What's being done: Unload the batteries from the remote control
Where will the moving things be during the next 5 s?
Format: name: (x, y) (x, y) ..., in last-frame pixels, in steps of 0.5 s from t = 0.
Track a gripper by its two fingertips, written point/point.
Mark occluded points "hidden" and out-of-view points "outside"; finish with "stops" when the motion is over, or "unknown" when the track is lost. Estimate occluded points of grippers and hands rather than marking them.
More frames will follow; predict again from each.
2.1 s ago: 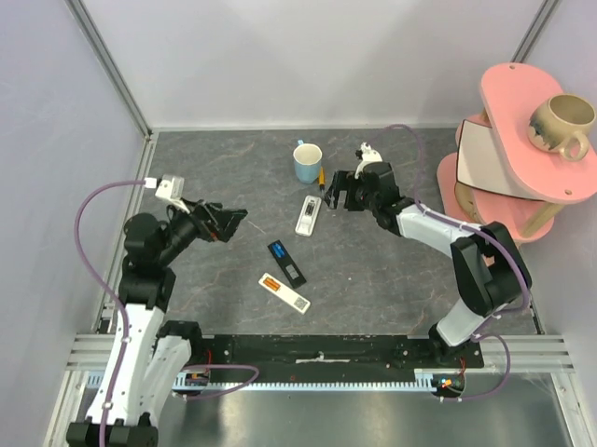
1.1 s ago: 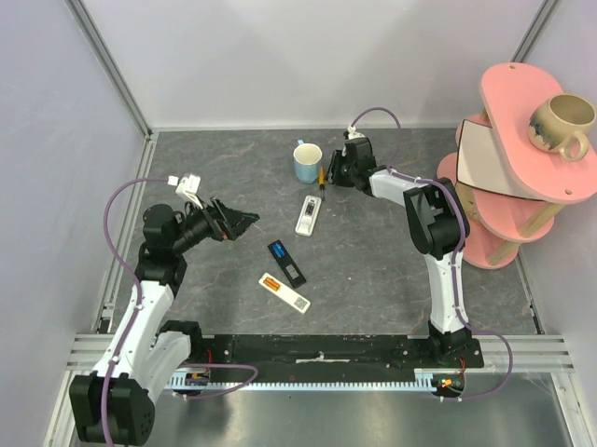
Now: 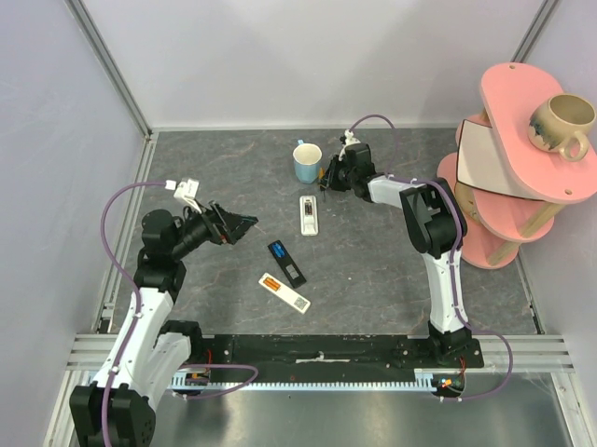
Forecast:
orange-handled screwdriver: (323, 183) (338, 213) (353, 237) (351, 246) (347, 249) (347, 236) (350, 237) (342, 240) (332, 243) (324, 246) (326, 244)
robot's left gripper: (239, 215)/(256, 218) (265, 238)/(284, 243) (266, 248)/(287, 254) (260, 254)/(282, 260) (275, 256)/(295, 265) (328, 243)/(346, 255) (346, 233)/(357, 240) (346, 241)/(346, 241) (330, 241)/(330, 241) (327, 244)/(327, 244) (316, 244)/(332, 257)
robot's right gripper: (323, 183)/(326, 183) (340, 210)/(341, 210) (340, 224)/(356, 224) (346, 221)/(346, 221) (343, 230)/(343, 230) (347, 213)/(347, 213) (348, 218)/(348, 218) (345, 225)/(348, 225) (331, 224)/(341, 224) (326, 229)/(326, 229) (332, 225)/(332, 225)

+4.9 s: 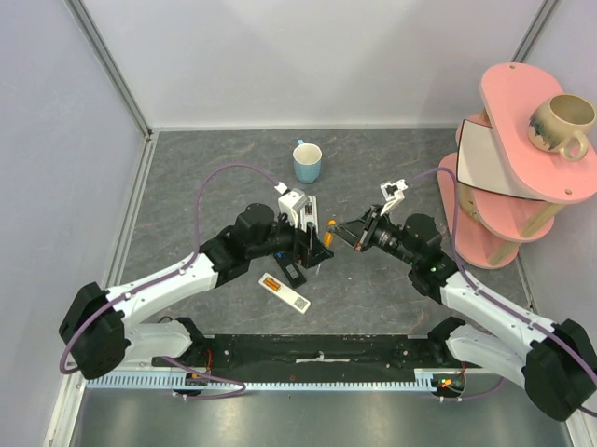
orange-handled screwdriver: (326, 245) (326, 242) (325, 245) (330, 245) (336, 245) (341, 245) (343, 244) (345, 243) (351, 241) (371, 236) (378, 239)
black remote control: (286, 264) (286, 264) (286, 264) (286, 264) (286, 264) (286, 264) (290, 264) (294, 265) (296, 265) (321, 277) (335, 285)
robot's left gripper: (315, 241)/(332, 253) (333, 256)/(336, 265) (333, 262)/(333, 263) (331, 263)/(332, 263) (306, 244)/(323, 258) (264, 253)/(291, 254) (289, 252)/(314, 255) (289, 261)/(313, 269) (297, 265)/(303, 268) (318, 276)/(325, 282) (331, 281)/(341, 294)
robot's right gripper: (330, 227)/(330, 227) (330, 224)/(330, 224) (325, 232)/(328, 225) (325, 231)/(325, 231) (335, 228)/(335, 228) (345, 228)/(345, 228) (347, 228)/(347, 228) (349, 227)/(349, 227) (352, 225)/(352, 225) (383, 219)/(383, 219) (384, 226)/(384, 226)

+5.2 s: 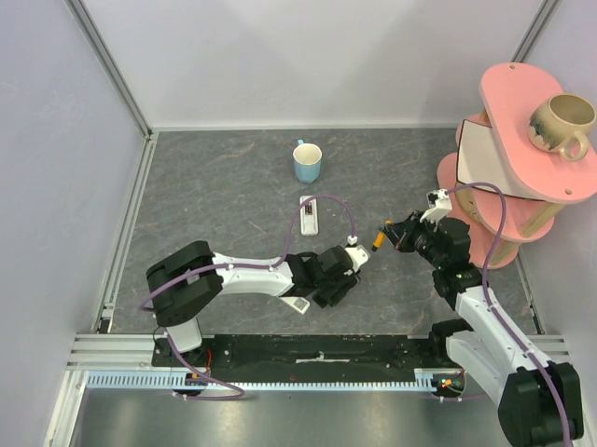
orange-handled screwdriver: (378, 241) (371, 244) (359, 247) (354, 244) stops
black remote control: (336, 286) (338, 284) (327, 282) (325, 280) (325, 278) stops
blue battery: hidden (350, 273) hidden hidden hidden (336, 264) stops
blue battery: hidden (352, 276) hidden hidden hidden (338, 266) stops
robot's left gripper: (329, 279)/(342, 295) (323, 286)/(331, 296) (312, 284)/(319, 292) (308, 275)/(315, 283) (308, 275)/(319, 289) stops
robot's right gripper: (383, 227)/(383, 227) (379, 227)/(379, 227) (361, 234)/(361, 234) (354, 223)/(354, 223) (354, 217)/(354, 217) (355, 223)/(355, 223) (356, 227)/(357, 227) (353, 226)/(353, 226) (352, 227)/(352, 227) (341, 233)/(341, 233) (351, 232)/(351, 232)

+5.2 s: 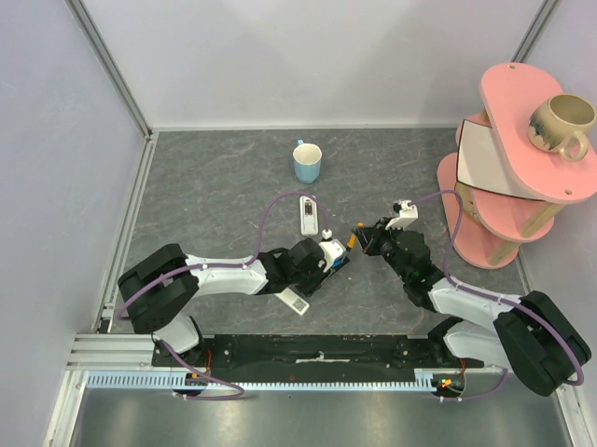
blue battery: (337, 263) hidden hidden hidden (338, 254) (325, 241) (322, 237) hidden (323, 237) stops
blue battery: (339, 264) hidden hidden hidden (340, 257) hidden hidden (330, 259) stops
robot's left gripper: (312, 276)/(319, 286) (312, 276)/(320, 285) (312, 276)/(320, 285) (313, 275)/(321, 285) (315, 275)/(323, 284) (315, 280)/(327, 288) (323, 287)/(337, 297) (317, 284)/(329, 292) (309, 265)/(314, 267) (321, 267)/(324, 268) (319, 266)/(322, 267)
robot's right gripper: (356, 228)/(357, 228) (358, 225)/(358, 225) (352, 228)/(352, 228) (339, 231)/(339, 231) (349, 219)/(349, 219) (357, 224)/(357, 224) (358, 226)/(359, 226) (357, 227)/(357, 227) (350, 229)/(350, 229) stops

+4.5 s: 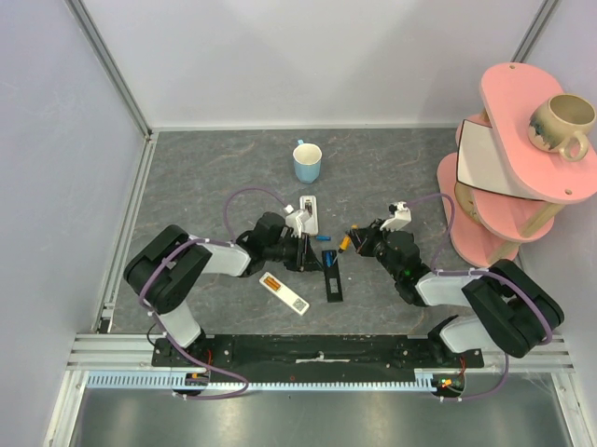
orange-handled screwdriver: (342, 246) (342, 244) (340, 241) (338, 241) (340, 242) (342, 242) (340, 241) (340, 241) (340, 236) (335, 244) (325, 258)
blue battery: (328, 260) (327, 260) (327, 260) (327, 260) (328, 260) (328, 260) (326, 256) hidden (307, 259) stops
robot's left gripper: (321, 268)/(324, 268) (320, 266)/(323, 266) (322, 263)/(324, 264) (322, 263)/(323, 264) (322, 263)/(323, 264) (323, 263)/(324, 263) (323, 263)/(324, 264) (323, 263)/(324, 264) (313, 251)/(324, 255) (268, 258)/(289, 261) (257, 288)/(277, 289)
robot's right gripper: (350, 230)/(350, 230) (351, 228)/(351, 228) (348, 225)/(348, 225) (346, 225)/(346, 225) (350, 223)/(350, 223) (350, 227)/(350, 227) (346, 227)/(346, 227) (347, 227)/(347, 227) (345, 222)/(345, 222) (342, 226)/(342, 226) (325, 243)/(325, 243)

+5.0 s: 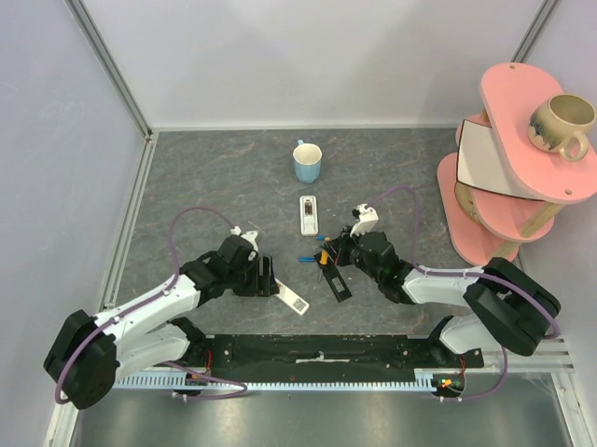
orange-handled screwdriver: (324, 259) (334, 255) (335, 254) (336, 254) (336, 254) (336, 253) (336, 252) (336, 247) (354, 238) stops
black remote control: (333, 276) (338, 277) (338, 277) (338, 277) (338, 277) (338, 277) (338, 277) (340, 277) (344, 278) stops
long white remote with orange batteries: (285, 293) (285, 294) (288, 297) (290, 297) (295, 295) (301, 292) (307, 290) (316, 281) (330, 273) stops
robot's left gripper: (257, 290)/(278, 290) (274, 285)/(294, 286) (287, 287)/(306, 294) (287, 293)/(295, 296) (308, 278)/(315, 285) (303, 273)/(319, 291) (290, 286)/(305, 301) (299, 284)/(307, 292) (317, 272)/(323, 281) stops
robot's right gripper: (326, 243)/(326, 243) (337, 239)/(337, 239) (338, 239)/(338, 239) (338, 240)/(338, 240) (346, 234)/(346, 234) (347, 235)/(347, 235) (339, 236)/(340, 236) (339, 233)/(339, 233) (360, 222)/(360, 222) (363, 225)/(363, 225) (363, 226)/(363, 226)

